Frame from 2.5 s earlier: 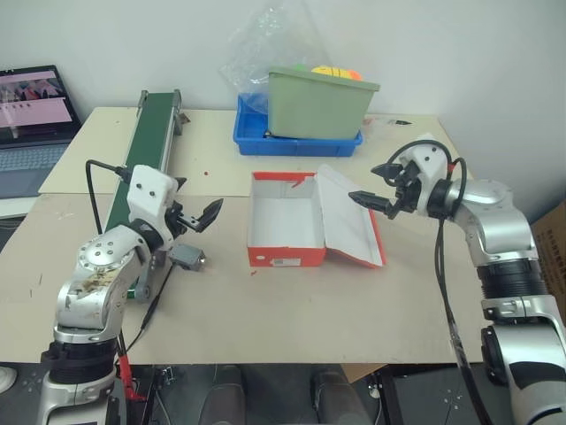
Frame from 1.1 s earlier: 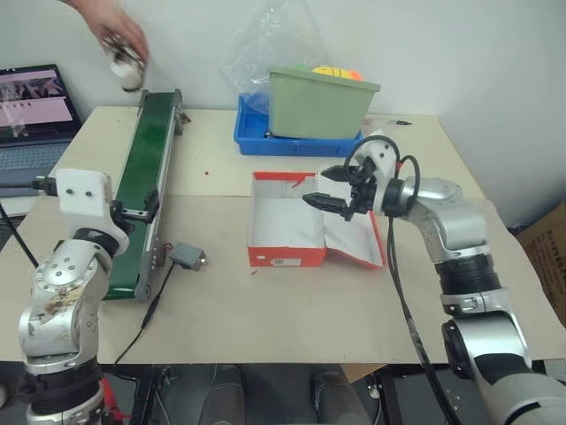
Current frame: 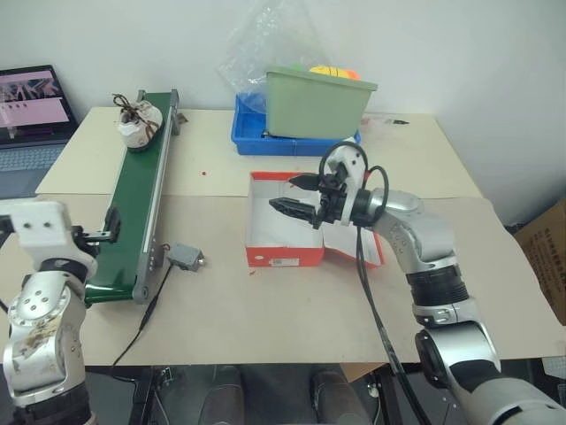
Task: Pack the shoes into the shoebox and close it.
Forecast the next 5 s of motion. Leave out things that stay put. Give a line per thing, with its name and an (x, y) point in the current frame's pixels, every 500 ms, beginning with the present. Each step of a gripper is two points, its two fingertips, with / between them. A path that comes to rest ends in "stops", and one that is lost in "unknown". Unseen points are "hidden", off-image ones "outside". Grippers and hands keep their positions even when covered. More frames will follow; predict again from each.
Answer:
white and brown shoe: (140, 125) (135, 149) (125, 178) (117, 210) (165, 144) (261, 124) (283, 122) (289, 131) (277, 172) (289, 199) (299, 213)
left gripper: (58, 207)/(114, 206) (52, 219)/(107, 214) (86, 217)/(133, 214) (103, 217)/(125, 219) (144, 159)/(164, 161) (237, 140)/(256, 144) (256, 139)/(275, 143) (237, 154)/(268, 160) (206, 157)/(248, 165) stops
right gripper: (288, 180)/(269, 202) (275, 177)/(257, 203) (279, 174)/(261, 201) (283, 176)/(264, 203) (285, 171)/(264, 191) (292, 133)/(287, 111) (294, 127)/(289, 112) (301, 139)/(297, 126) (289, 174)/(284, 166) (295, 192)/(290, 185) (296, 197)/(289, 189)

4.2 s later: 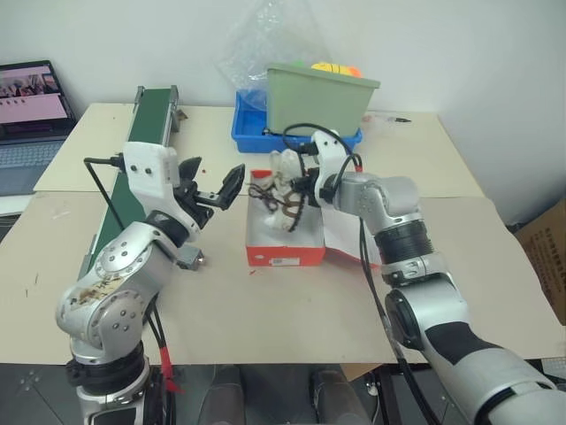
white and brown shoe: (283, 191) (293, 205) (303, 218) (309, 227) stops
white and brown shoe: hidden hidden hidden hidden hidden hidden (147, 90) (142, 107) (136, 129) (129, 157) (120, 190)
red shoebox with hinged lid: (287, 220) (292, 223) (297, 226) stops
left gripper: (201, 157)/(244, 165) (205, 157)/(248, 164) (208, 157)/(251, 164) (176, 162)/(222, 167) (90, 175)/(145, 175) (42, 208)/(100, 205) (52, 217)/(106, 213) (61, 213)/(113, 211) (69, 205)/(120, 206) (79, 199)/(127, 204) (93, 202)/(126, 207)
right gripper: (294, 189)/(290, 183) (295, 194)/(289, 187) (296, 199)/(289, 190) (292, 178)/(279, 179) (280, 119)/(257, 146) (266, 155)/(251, 185) (260, 163)/(246, 193) (258, 163)/(242, 193) (256, 163)/(238, 192) (257, 166)/(237, 192) (261, 166)/(239, 191)

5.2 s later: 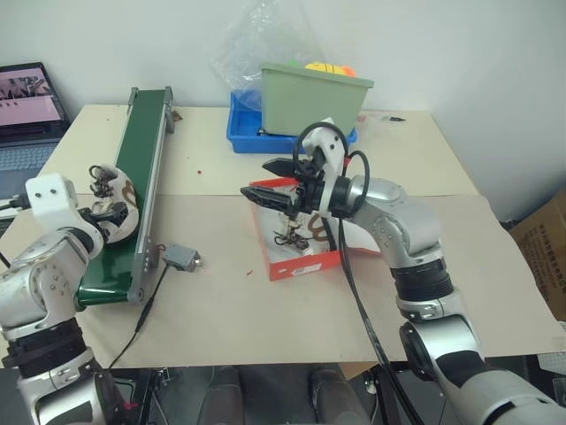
white and brown shoe: (308, 227) (309, 227) (310, 227) (310, 227) (310, 227) (310, 227) (310, 227) (310, 227) (317, 231) (326, 237) (334, 241)
white and brown shoe: (116, 205) (164, 178) (213, 151) (232, 140) (239, 135) (255, 133) (265, 134) (266, 142) (277, 171) (291, 207) (301, 232)
red shoebox with hinged lid: (300, 228) (300, 228) (300, 228) (300, 228) (300, 228) (300, 228) (300, 228) (300, 228) (304, 232) (308, 237) (314, 242)
left gripper: (100, 203)/(124, 206) (145, 175)/(167, 178) (191, 147)/(211, 150) (210, 137)/(229, 140) (218, 133)/(236, 136) (234, 132)/(252, 135) (241, 130)/(262, 134) (231, 126)/(263, 132) (209, 130)/(244, 135) (183, 136)/(220, 140) (174, 142)/(210, 146)
right gripper: (262, 165)/(241, 189) (271, 165)/(253, 168) (281, 165)/(265, 147) (288, 163)/(272, 140) (296, 159)/(280, 135) (283, 155)/(272, 135) (274, 152)/(266, 137) (274, 158)/(268, 145) (285, 182)/(280, 171) (299, 210)/(294, 201) (313, 226)/(307, 220)

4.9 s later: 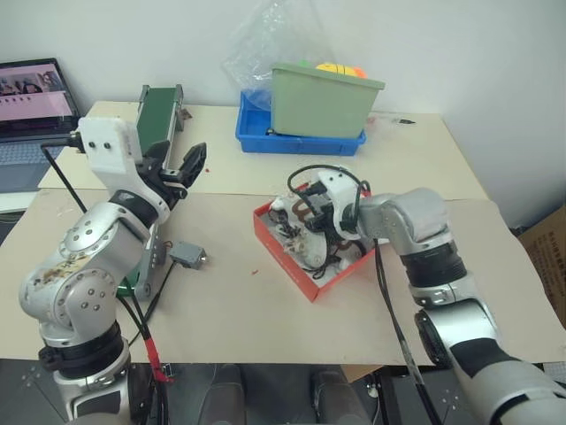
white and brown shoe: (301, 231) (302, 236) (303, 241) (303, 244) (302, 244) (302, 244) (302, 244) (302, 243) hidden hidden hidden
left gripper: (168, 140)/(205, 143) (196, 152)/(230, 160) (225, 165)/(256, 178) (255, 180)/(281, 199) (270, 193)/(290, 220) (246, 228)/(264, 255) (241, 225)/(260, 251) (245, 228)/(263, 255) (247, 224)/(265, 252) (244, 220)/(263, 246) (238, 234)/(257, 259)
right gripper: (310, 230)/(305, 223) (328, 207)/(317, 207) (346, 184)/(329, 191) (371, 184)/(358, 193) (406, 255)/(404, 254) (395, 245)/(394, 243) (381, 233)/(380, 230) (390, 203)/(388, 201) (339, 247)/(337, 248) (320, 251)/(318, 253) (335, 218)/(329, 248)

